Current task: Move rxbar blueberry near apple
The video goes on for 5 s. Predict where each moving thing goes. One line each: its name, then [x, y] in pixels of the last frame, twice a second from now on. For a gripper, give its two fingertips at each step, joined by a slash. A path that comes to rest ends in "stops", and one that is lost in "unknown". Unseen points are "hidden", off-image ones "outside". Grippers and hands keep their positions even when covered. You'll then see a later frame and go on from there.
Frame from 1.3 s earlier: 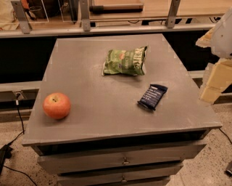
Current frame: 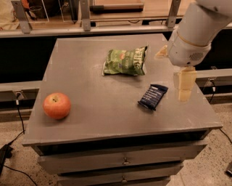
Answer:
dark blue snack bar: [153, 97] [153, 97] [153, 97] [153, 97] [153, 97] [153, 97] [152, 92] [151, 84] [135, 76] [106, 79] [89, 84]
robot gripper with tan fingers: [183, 101]/[155, 57] [176, 106]/[146, 64] [168, 112]/[138, 71] [162, 116]/[132, 79] [161, 117]/[133, 86] [154, 110]/[140, 91] [150, 102]/[141, 88] [148, 93]/[140, 79] [131, 85]/[123, 71] [101, 88]/[96, 73] [84, 93]/[79, 77]

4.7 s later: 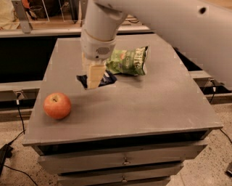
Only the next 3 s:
dark blue snack bar: [96, 80] [88, 84] [87, 86] [84, 88] [80, 90] stops
robot gripper with tan fingers: [91, 89]/[87, 74] [83, 93]/[79, 78] [82, 94]/[79, 80] [83, 98]/[78, 73] [84, 101]/[78, 67] [92, 112]/[81, 65] [101, 123]/[84, 64]

